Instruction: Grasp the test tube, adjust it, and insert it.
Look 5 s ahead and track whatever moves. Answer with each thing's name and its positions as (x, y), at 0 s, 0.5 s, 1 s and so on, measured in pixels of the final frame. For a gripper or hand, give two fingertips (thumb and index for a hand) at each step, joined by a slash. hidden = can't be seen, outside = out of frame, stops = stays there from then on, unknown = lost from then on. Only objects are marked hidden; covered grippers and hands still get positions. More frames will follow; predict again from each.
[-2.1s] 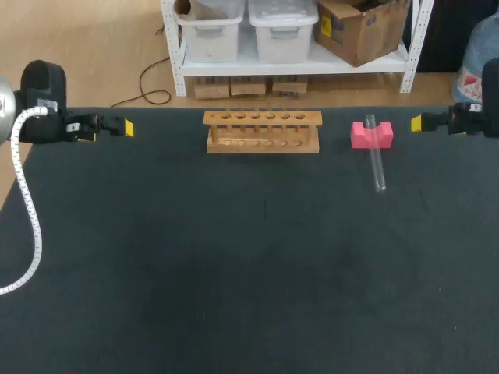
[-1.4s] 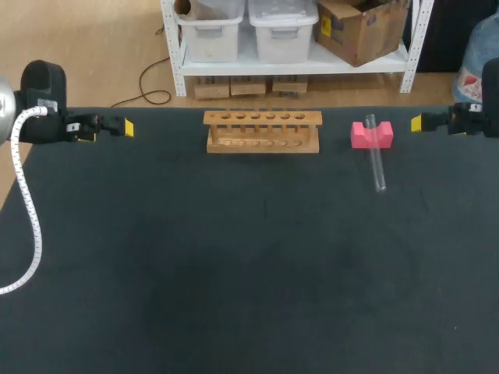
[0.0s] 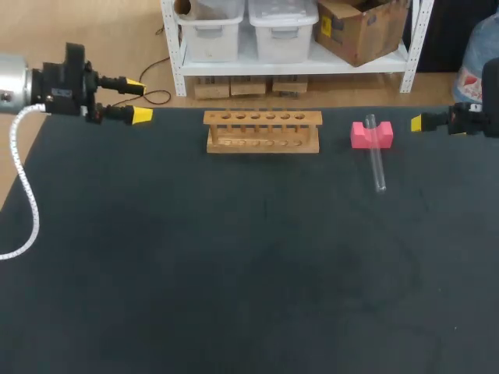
robot's left gripper: (144, 90)/(150, 113) (156, 89)/(158, 110) stops
robot's right gripper: (414, 126)/(449, 129) (414, 126)/(449, 129) (414, 126)/(449, 129) (410, 122)/(446, 117) (390, 127)/(429, 122) (377, 141)/(418, 136) (366, 150)/(407, 142) (363, 155)/(405, 147) (358, 157)/(399, 150) (368, 159)/(392, 155) (373, 159)/(383, 157)

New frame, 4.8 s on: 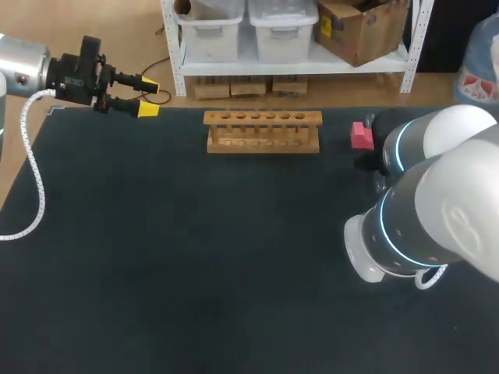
clear glass test tube: (376, 153) (377, 152) (377, 140) (359, 125) (311, 118) (303, 122) (295, 125) (290, 129) (288, 131) (295, 122) (308, 116)
robot's right gripper: (368, 160)/(387, 157) (374, 158)/(383, 157) (374, 147)/(384, 146) (357, 132)/(367, 131) (309, 125)/(320, 123) (294, 129)/(304, 128) (289, 131)/(298, 130) (287, 138)/(296, 137) (285, 142)/(295, 141) (290, 132)/(300, 131) (304, 122)/(315, 122)

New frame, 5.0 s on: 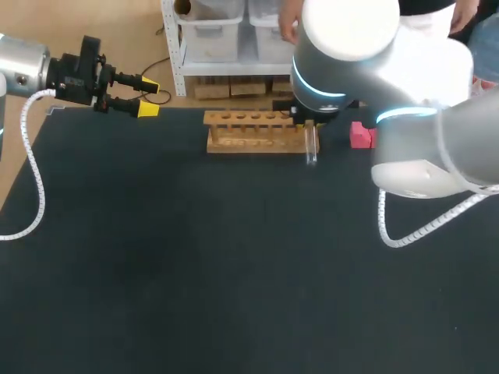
clear glass test tube: (308, 116) (318, 117) (320, 118) (321, 113) (321, 110) (319, 110) (306, 111) (294, 115) (285, 118) (284, 121) (284, 125)
human hand on the left: (305, 31)/(299, 44) (311, 37)/(309, 53) (325, 113)/(327, 130) (327, 129)/(331, 146) (324, 129)/(321, 153) outside outside outside outside outside outside
human hand on the right: (453, 26)/(451, 34) (472, 29)/(480, 36) outside outside outside outside outside outside outside outside outside
robot's right gripper: (304, 122)/(315, 122) (314, 121)/(325, 121) (316, 122)/(327, 122) (315, 123)/(326, 122) (315, 122)/(327, 122) (317, 123)/(329, 122) (303, 122)/(314, 121) (291, 130)/(301, 130) (283, 134)/(293, 134) (281, 135)/(291, 135) (280, 139)/(290, 139)

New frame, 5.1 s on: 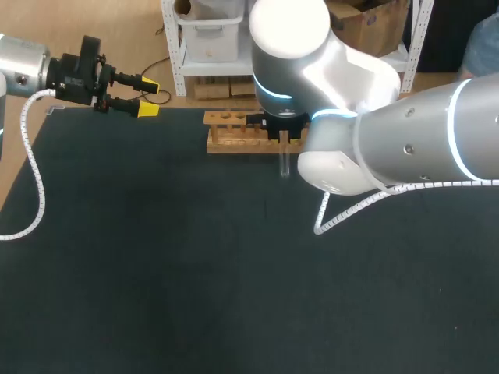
clear glass test tube: (284, 125) (283, 124) (281, 118) (291, 113) (303, 116) (303, 118) (302, 118) (302, 118) (303, 118) (306, 117) (309, 117)
robot's right gripper: (280, 140)/(290, 139) (280, 138)/(289, 138) (278, 128)/(288, 128) (288, 122)/(299, 121) (300, 125)/(311, 125) (300, 126)/(311, 126) (300, 126)/(311, 126) (300, 126)/(311, 126) (300, 126)/(311, 126) (306, 124)/(317, 124) (306, 123)/(317, 123)

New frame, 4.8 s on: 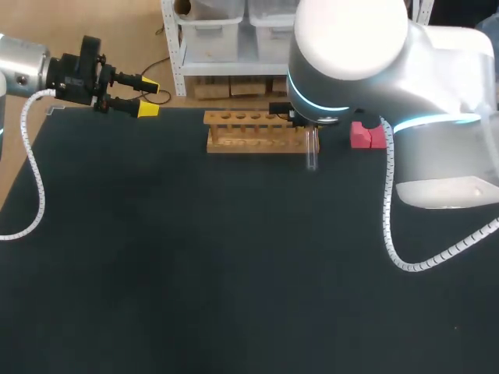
clear glass test tube: (309, 117) (309, 117) (309, 116) (310, 113) (310, 112) (303, 113) (291, 115) (284, 117) (283, 120) stops
human hand on the left: outside outside (303, 136)/(310, 146) (316, 132)/(315, 144) outside outside outside outside outside outside outside
robot's right gripper: (306, 123)/(317, 123) (306, 123)/(317, 123) (305, 123)/(317, 123) (306, 123)/(317, 123) (306, 123)/(317, 123) (300, 128)/(311, 128) (286, 134)/(297, 133) (280, 132)/(290, 131) (282, 135)/(292, 135) (280, 139)/(290, 139) (279, 143)/(288, 143)

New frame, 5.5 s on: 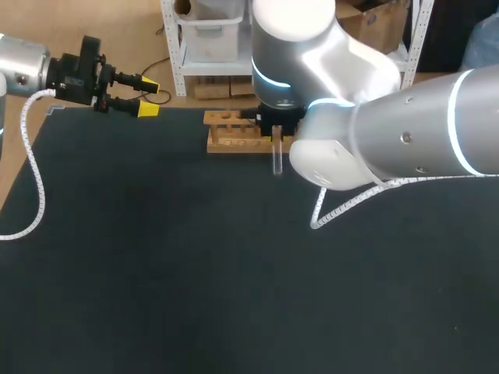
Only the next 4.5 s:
clear glass test tube: (277, 121) (285, 100) (291, 87) (295, 79) (296, 74) (294, 71) (291, 67) (290, 68) (290, 69) (290, 73)
robot's right gripper: (273, 138)/(283, 138) (281, 114)/(291, 113) (289, 94)/(300, 94) (291, 89)/(301, 88) (291, 90)/(302, 89) (292, 76)/(302, 77) (283, 70)/(293, 72) (285, 72)/(295, 74) (286, 73)/(296, 75) (285, 78)/(295, 80)

